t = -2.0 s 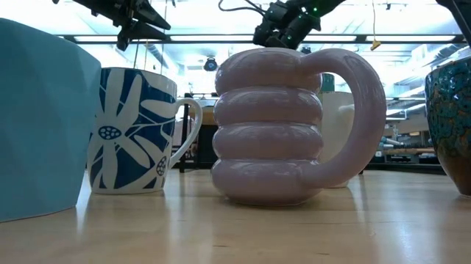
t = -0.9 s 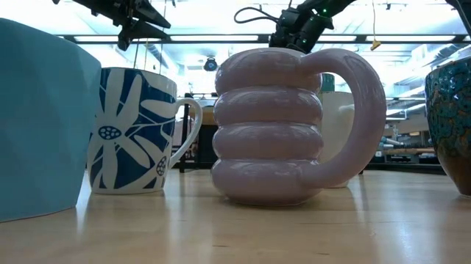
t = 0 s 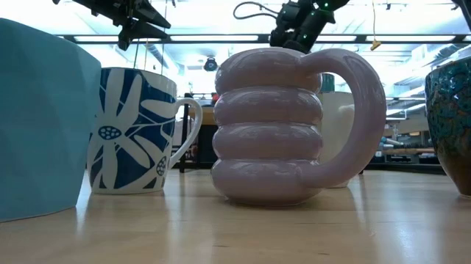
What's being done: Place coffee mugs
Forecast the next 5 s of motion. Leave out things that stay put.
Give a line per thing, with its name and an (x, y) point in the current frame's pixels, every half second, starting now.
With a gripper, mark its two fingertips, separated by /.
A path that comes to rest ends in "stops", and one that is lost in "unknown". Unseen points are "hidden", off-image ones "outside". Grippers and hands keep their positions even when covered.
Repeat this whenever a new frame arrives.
robot's left gripper: (169, 36)/(171, 28) (169, 36)/(171, 28) (171, 32)/(173, 24) (171, 32)/(173, 24) (171, 32)/(173, 24) (171, 32)/(173, 24) (163, 24)/(162, 11) (148, 10)/outside outside (87, 2)/outside (103, 63)/(73, 57)
robot's right gripper: (277, 82)/(277, 83) (260, 60)/(264, 62) (257, 80)/(261, 80) (262, 85)/(265, 85) (265, 87)/(268, 87) (256, 66)/(258, 67) (256, 32)/(257, 40) (269, 10)/(270, 22) outside outside outside

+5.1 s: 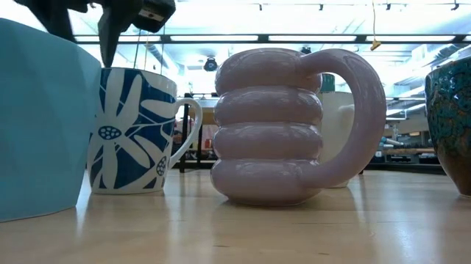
blue and white floral mug: (138, 131) (138, 131) (141, 132) (176, 98) (212, 64) (231, 51) (226, 70) (225, 83) (229, 88) hidden hidden
robot's left gripper: (101, 67)/(69, 62) (106, 81)/(81, 82) (97, 104)/(93, 105) (129, 60)/(128, 60) (211, 25)/(211, 25) (231, 40)/(231, 40) (222, 70)/(222, 70) (212, 76)/(212, 76) (220, 74)/(218, 74) (229, 72)/(227, 72) (238, 78)/(237, 78)

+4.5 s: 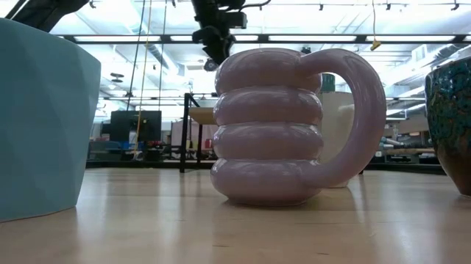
robot's left gripper: (229, 72)/(227, 72) (238, 78)/(237, 78) (242, 77)/(241, 77) (236, 80)/(236, 80) (237, 80)/(236, 80) (238, 79)/(237, 80) (242, 78)/(240, 79) (247, 75)/(245, 76) (254, 71)/(254, 71) (258, 72)/(260, 71) (257, 75)/(260, 74)

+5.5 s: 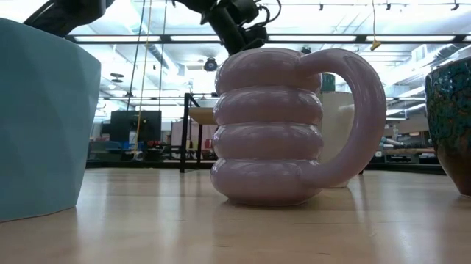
robot's left gripper: (259, 82)/(262, 82) (260, 82)/(260, 82) (258, 83)/(259, 83) (261, 81)/(262, 81) (263, 79)/(265, 79) (264, 79)/(264, 79) (263, 79)/(263, 79) (264, 78)/(264, 78) (263, 78)/(264, 78) (264, 77)/(266, 76) (248, 63)/(250, 62)

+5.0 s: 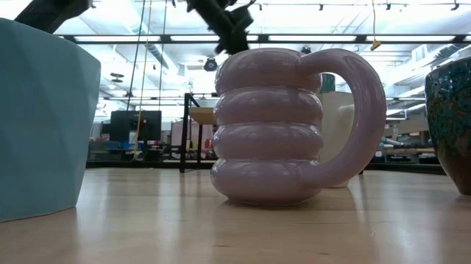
robot's left gripper: (248, 63)/(250, 62) (236, 75)/(239, 73) (240, 89)/(245, 85) (240, 93)/(244, 90) stops
robot's right gripper: outside outside (284, 16)/(288, 21) (268, 58)/(271, 61) (268, 69)/(268, 70) (266, 77)/(266, 77) (268, 78)/(268, 77) (267, 70)/(267, 69) (263, 67)/(263, 67) (263, 76)/(263, 75) (266, 78)/(266, 77)

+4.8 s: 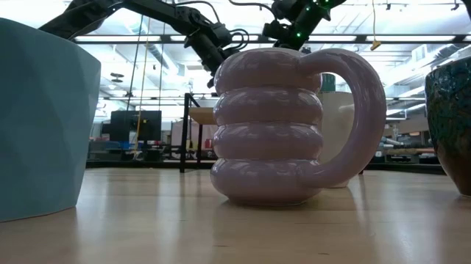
robot's left gripper: (240, 94)/(243, 91) (240, 94)/(243, 91) (240, 94)/(243, 91) (234, 91)/(238, 89) (229, 55)/(231, 49) (223, 32)/(223, 21) outside outside outside (288, 19)/(293, 5) (293, 66)/(281, 68)
robot's right gripper: (266, 77)/(265, 76) (269, 77)/(268, 76) (268, 65)/(269, 64) (273, 46)/(274, 46) (269, 20)/(269, 26) (308, 6)/(310, 14) outside outside outside outside outside

